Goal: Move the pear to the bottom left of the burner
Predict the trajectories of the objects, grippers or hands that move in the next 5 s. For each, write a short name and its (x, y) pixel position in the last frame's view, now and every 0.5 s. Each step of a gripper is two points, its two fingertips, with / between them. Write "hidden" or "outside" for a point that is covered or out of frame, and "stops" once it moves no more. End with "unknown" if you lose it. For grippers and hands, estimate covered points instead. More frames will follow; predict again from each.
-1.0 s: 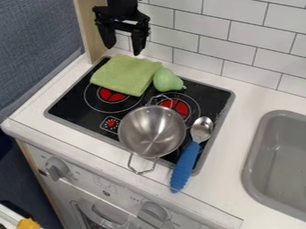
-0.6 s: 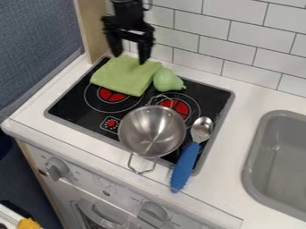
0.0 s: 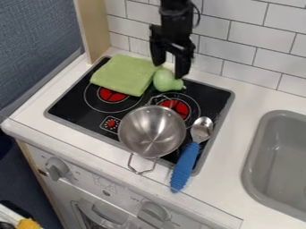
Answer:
green pear: (168, 81) (164, 79) (162, 72) (106, 80) (75, 100) (76, 102) (84, 102) (88, 101) (76, 98) (68, 96) (76, 100)
black robot gripper: (158, 65)/(179, 79) (158, 76)/(179, 87) (166, 65)/(177, 73) (110, 72)/(124, 79) (77, 90)/(92, 98) (74, 92)/(94, 101) (74, 90)/(101, 98) (73, 81)/(103, 88) stops

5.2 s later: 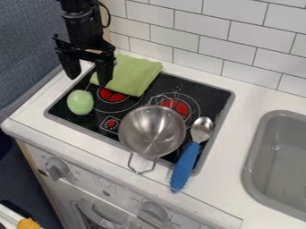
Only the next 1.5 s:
green pear: (80, 102) (85, 102) (74, 99) (70, 98)

